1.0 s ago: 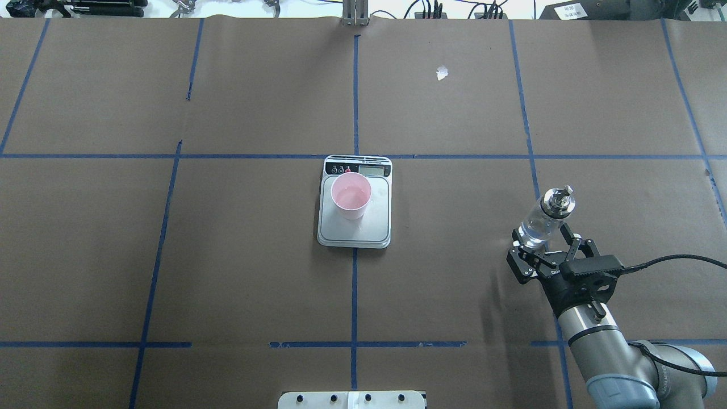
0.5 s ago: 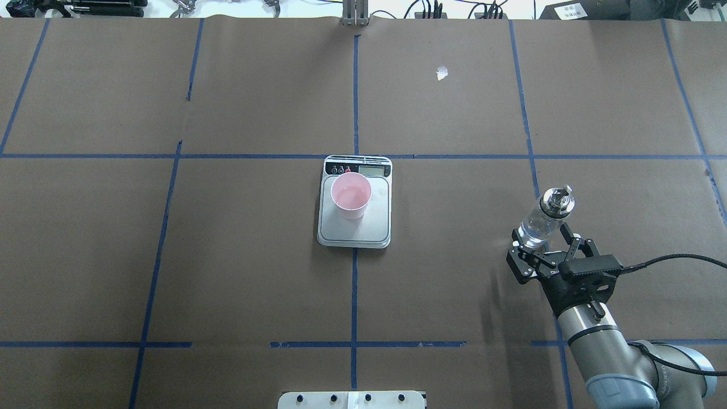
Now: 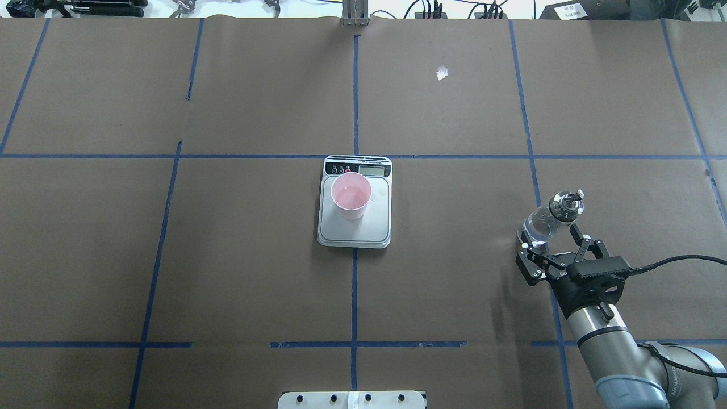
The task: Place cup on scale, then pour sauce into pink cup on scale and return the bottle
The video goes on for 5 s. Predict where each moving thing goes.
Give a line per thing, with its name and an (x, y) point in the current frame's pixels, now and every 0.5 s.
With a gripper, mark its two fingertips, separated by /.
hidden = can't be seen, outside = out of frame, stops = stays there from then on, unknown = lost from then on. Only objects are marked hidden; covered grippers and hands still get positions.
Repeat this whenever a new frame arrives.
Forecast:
robot's right gripper: (524, 233)/(568, 227) (528, 245)/(573, 237) (546, 265)/(589, 256) (577, 262)/(618, 252) (605, 221)/(647, 213) (616, 162)/(658, 154) (656, 114)/(698, 107) outside outside outside outside

